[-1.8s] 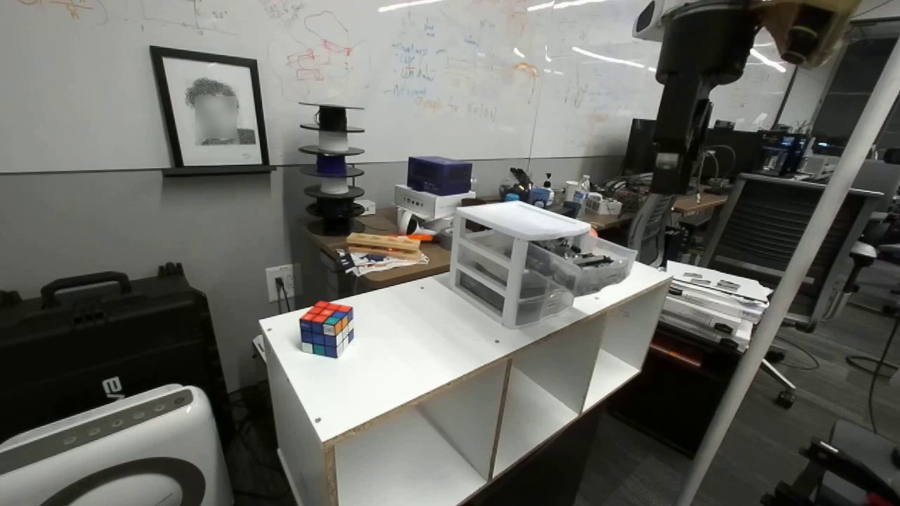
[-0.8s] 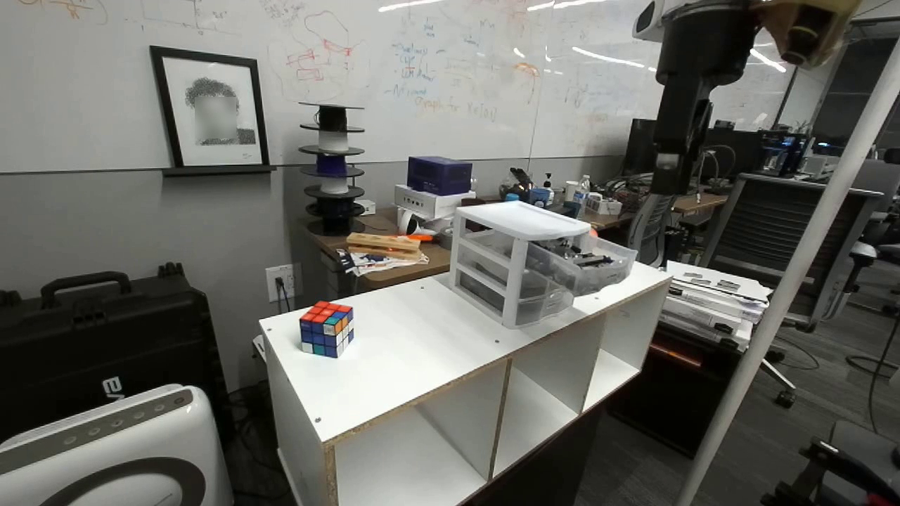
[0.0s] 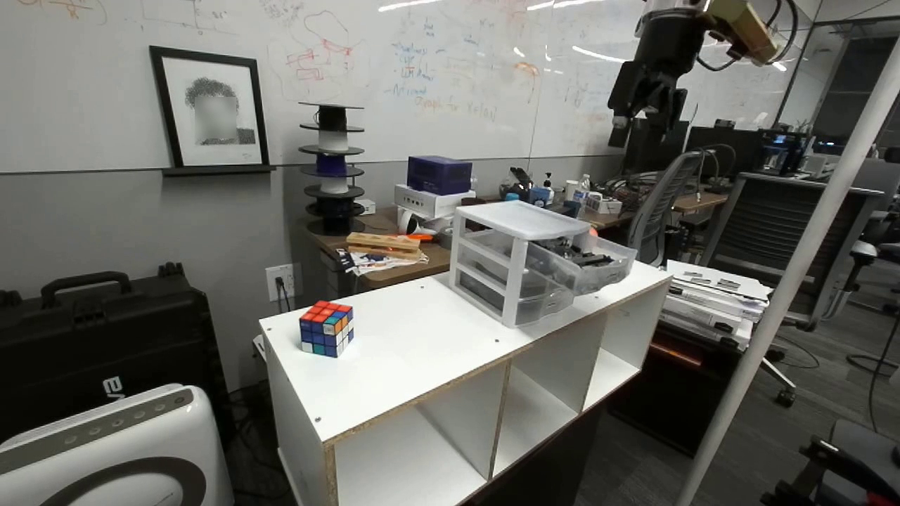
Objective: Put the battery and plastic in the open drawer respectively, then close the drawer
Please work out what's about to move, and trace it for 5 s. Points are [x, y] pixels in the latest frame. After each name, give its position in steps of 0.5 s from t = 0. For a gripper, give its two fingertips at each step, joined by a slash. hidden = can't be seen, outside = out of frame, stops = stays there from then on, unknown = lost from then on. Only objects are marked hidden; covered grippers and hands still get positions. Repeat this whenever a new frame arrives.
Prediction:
small battery: hidden hidden hidden hidden hidden hidden hidden hidden hidden [579, 197] [581, 168]
gripper: [645, 159]/[617, 150] [604, 182]/[570, 170] [601, 212]/[565, 204] [597, 249]/[563, 242] [573, 258]/[541, 249] [564, 259]/[532, 250] [557, 266]/[533, 260] [552, 267]/[545, 265] [564, 268]/[557, 267] [580, 217]/[574, 216] [584, 166]/[578, 165]

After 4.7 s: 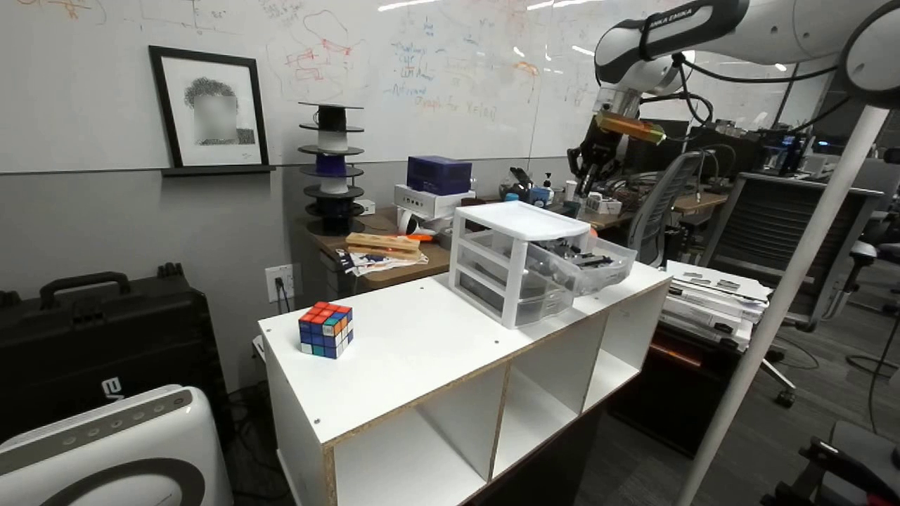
small battery: [579, 197] [581, 165] [580, 181] [620, 252] [630, 263] [620, 247] [598, 251] [586, 257] stops
gripper: [584, 197]/[578, 195] [581, 160]/[575, 158] [578, 179]/[573, 178] [623, 254]/[621, 255] [631, 266]/[629, 267] [620, 249]/[617, 249] [599, 250]/[596, 250] [587, 248]/[577, 248] [611, 218]/[588, 211] [654, 206]/[627, 195] [631, 233]/[603, 224]

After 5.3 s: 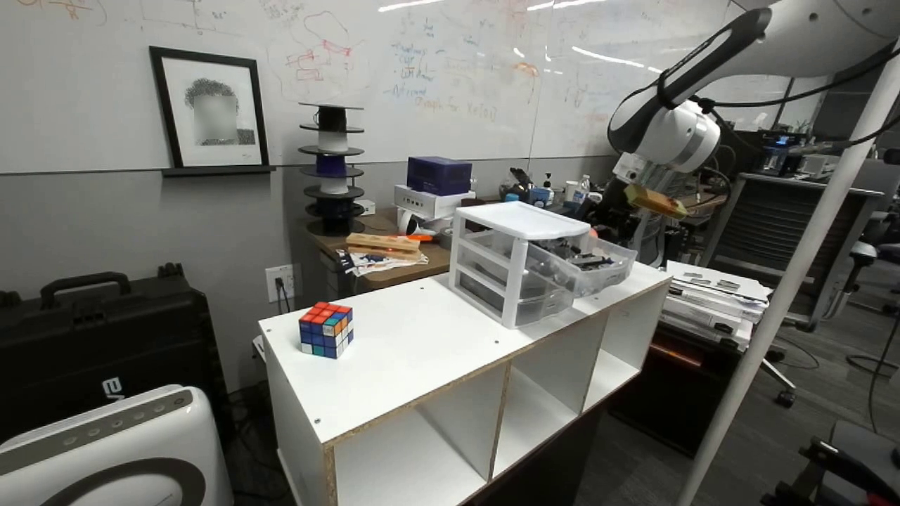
clear and green plastic bag: hidden hidden hidden hidden hidden hidden hidden [607, 212] [636, 181] [632, 208] [602, 226]
gripper: [605, 253]/[576, 244] [600, 258]/[569, 253] [607, 249]/[575, 244] [625, 268]/[591, 267] [619, 272]/[596, 272] [604, 271]/[600, 271] [596, 260]/[591, 259] [610, 218]/[606, 217] [635, 188]/[632, 188] [632, 208]/[629, 208] [604, 239]/[602, 239]

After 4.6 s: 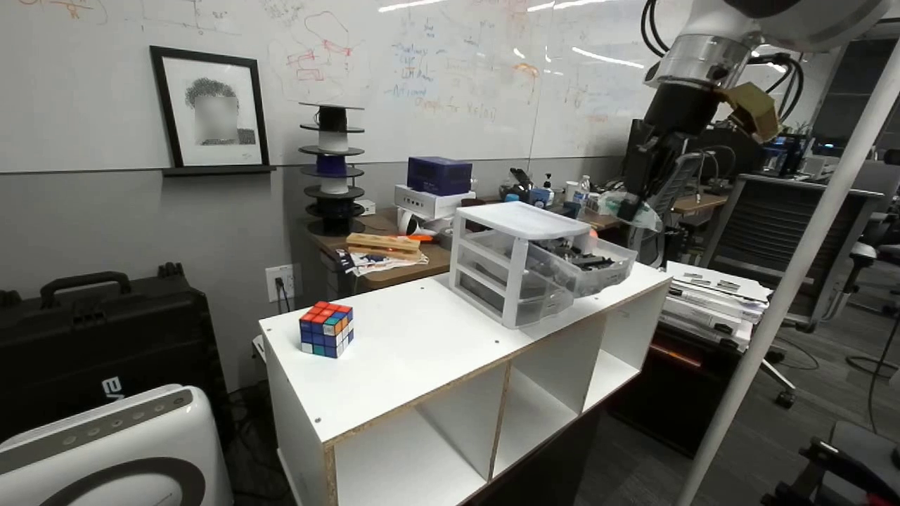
clear and green plastic bag: [631, 214] [599, 229] [591, 242] [592, 255] stops
gripper: [627, 219]/[625, 219] [600, 240]/[597, 240] [593, 253]/[590, 253] [597, 257]/[594, 258] [609, 260]/[601, 260] [621, 249]/[594, 247] [616, 228]/[585, 221] [639, 200]/[610, 193] [706, 230]/[686, 222] [725, 280]/[707, 283] [673, 296]/[664, 304]

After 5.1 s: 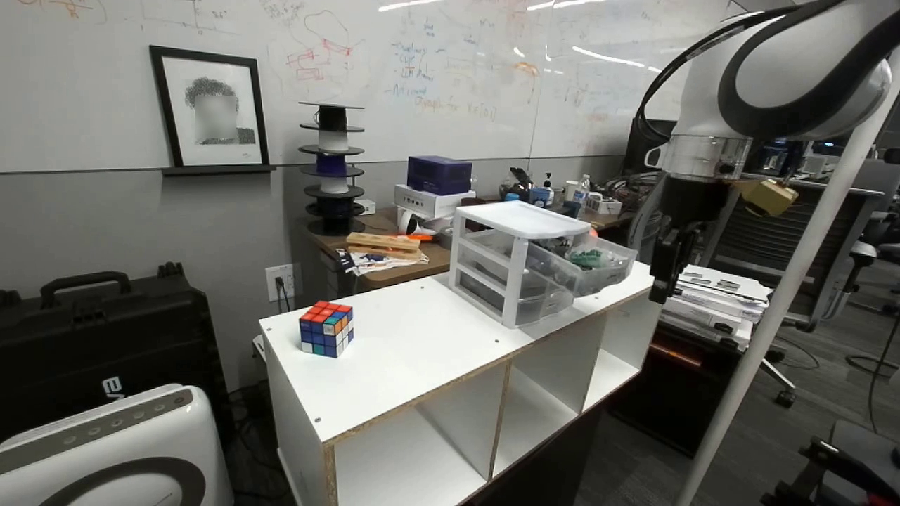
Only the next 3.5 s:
clear and green plastic bag: [591, 259] [581, 255] [550, 246] [543, 240] [551, 246] stops
translucent plastic drawer: [581, 263] [568, 259] [524, 239] [515, 234] [523, 239] stops
gripper: [665, 296]/[658, 303] [620, 288]/[618, 289] [536, 266]/[534, 267] [522, 266]/[519, 267] [548, 273]/[546, 274] [618, 264]/[616, 265] [651, 238]/[651, 239] [685, 222]/[685, 222]

